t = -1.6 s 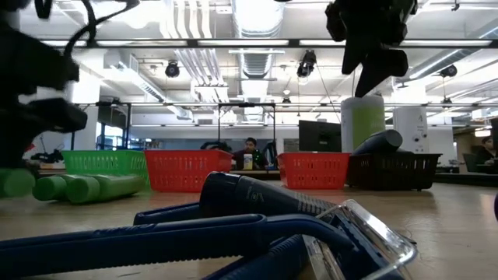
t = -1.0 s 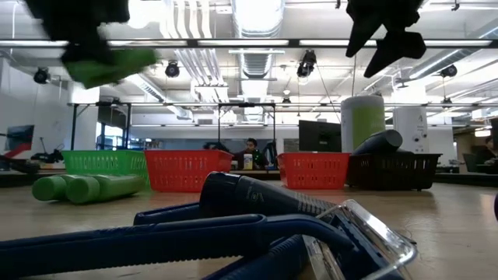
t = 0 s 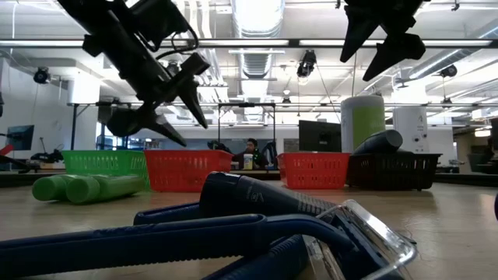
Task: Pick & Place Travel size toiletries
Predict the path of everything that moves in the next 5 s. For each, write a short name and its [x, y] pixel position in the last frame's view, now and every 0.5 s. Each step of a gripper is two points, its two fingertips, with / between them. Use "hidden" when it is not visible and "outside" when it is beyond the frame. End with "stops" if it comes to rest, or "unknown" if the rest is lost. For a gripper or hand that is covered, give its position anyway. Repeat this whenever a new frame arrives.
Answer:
small green bottle: [68, 187] [68, 187] [68, 187] [64, 187] [56, 187] [105, 93] [193, 123] hidden hidden hidden hidden
robot's left gripper: [185, 147]/[206, 131] [138, 109]/[159, 93] [55, 136]/[88, 124] [52, 191]/[88, 184] [53, 199]/[76, 197] [108, 107]/[125, 96] [186, 135]/[200, 129] [194, 140]/[214, 130] [132, 114]/[146, 98] [105, 120]/[114, 103] [81, 112]/[83, 94]
robot's right gripper: [343, 64]/[364, 82] [346, 67]/[366, 83] [346, 67]/[366, 83] [346, 67]/[365, 83] [346, 67]/[364, 83] [347, 68]/[363, 82] [345, 67]/[364, 83] [344, 67]/[365, 83] [347, 69]/[367, 84] [376, 29]/[363, 66] [382, 47]/[375, 87]

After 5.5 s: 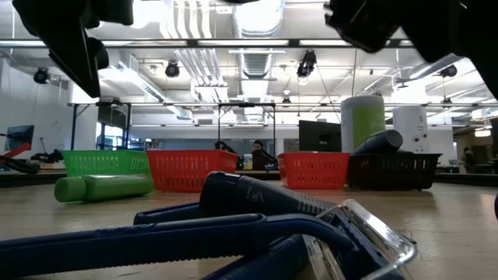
dark toiletry tube: [496, 207] [496, 207] hidden hidden [475, 165] [395, 145] [320, 132] [312, 145] hidden hidden hidden
robot's left gripper: [95, 97]/[86, 80] [94, 69]/[83, 47] [91, 65]/[80, 42] [94, 65]/[84, 43] [87, 72]/[77, 51] [98, 55]/[90, 33] [104, 56]/[99, 35] [106, 64]/[105, 45] [106, 64]/[104, 46] stops
robot's right gripper: [435, 62]/outside outside outside outside outside [328, 96]/[347, 100] [303, 119]/[314, 120] [297, 139]/[310, 140] [287, 126]/[311, 129] [286, 72]/[308, 88] [329, 39]/[325, 70]

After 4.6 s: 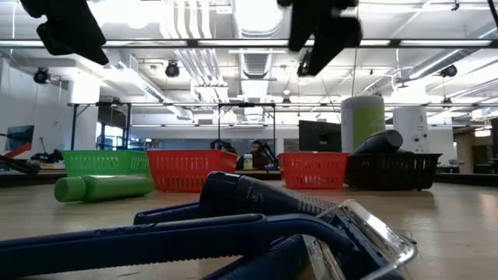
dark toiletry tube: [286, 208] [286, 208] [286, 208] [287, 208] [287, 207] [288, 206] [309, 142] [326, 91] hidden hidden hidden
robot's left gripper: [105, 65]/[104, 47] [101, 65]/[99, 46] [100, 66]/[98, 46] [97, 66]/[95, 46] [96, 66]/[92, 46] [96, 66]/[92, 47] [98, 66]/[92, 47] [102, 65]/[97, 47] [102, 65]/[99, 47] [103, 65]/[99, 47] [104, 68]/[106, 51]
robot's right gripper: [293, 58]/[310, 79] [323, 39]/[326, 71] [274, 89]/[268, 127] [245, 129]/[253, 153] [228, 204]/[250, 199] [236, 224]/[250, 214] [296, 118]/[304, 122] [301, 111]/[311, 113] [302, 132]/[311, 134] [298, 136]/[319, 139] [272, 91]/[300, 100]

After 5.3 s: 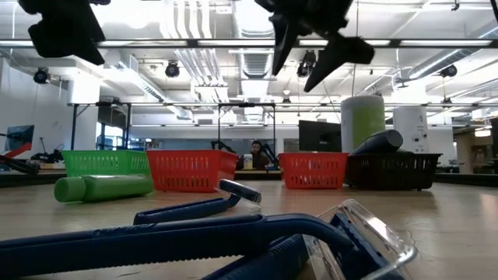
small green bottle: [103, 188] [103, 188] [103, 188] [103, 188] [109, 180] [119, 164] [174, 118] [195, 142] [185, 168] stops
robot's left gripper: [101, 65]/[103, 44] [92, 101]/[100, 84] [80, 156]/[96, 148] [84, 174]/[115, 167] [91, 198]/[120, 200] [103, 192]/[119, 192] [186, 121]/[203, 113] [193, 138]/[215, 131] [190, 100]/[212, 82] [170, 127]/[198, 103] [199, 162]/[238, 138]
robot's right gripper: [276, 77]/[305, 92] [314, 58]/[357, 81] [345, 63]/[386, 84] [358, 68]/[389, 85] [358, 69]/[386, 85] [365, 73]/[391, 85] [348, 24]/[380, 48] [348, 19]/[380, 43] [351, 22]/[382, 45] [351, 24]/[383, 46] [355, 13]/[386, 38]

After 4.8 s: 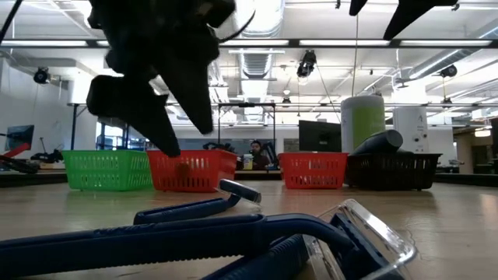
blue disposable razor: [198, 206] [198, 206] [198, 206] [191, 205] [173, 177] [152, 141] [135, 113] hidden hidden hidden hidden
robot's left gripper: [177, 159]/[211, 138] [181, 197]/[217, 197] [184, 216]/[217, 218] [185, 226]/[199, 229] [182, 171]/[184, 171] [158, 98]/[160, 98] [127, 127]/[129, 126] [114, 148]/[129, 144] [167, 71]/[178, 49] [191, 78]/[181, 54] [190, 79]/[138, 42]

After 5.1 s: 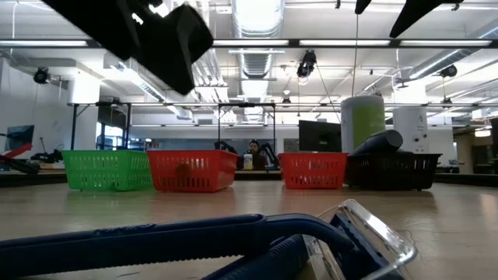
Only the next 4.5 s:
blue disposable razor: [209, 242] [209, 242] [209, 242] [226, 244] [257, 191] [209, 173] [161, 155] [123, 141] hidden hidden
robot's left gripper: [186, 93]/[134, 55] [166, 135]/[92, 93] [198, 222]/[103, 237] [216, 276]/outside [246, 204]/[244, 205] [192, 78]/[196, 75] [130, 131]/[134, 130] [123, 147]/[130, 146] [157, 113]/[172, 103] [155, 114]/[180, 97]
robot's right gripper: [359, 17]/[391, 40] [363, 20]/[394, 41] [377, 21]/[397, 41] [380, 22]/[397, 41] [383, 24]/[398, 42] outside/[404, 18] [388, 3]/[405, 26] [392, 16]/[411, 37] stops

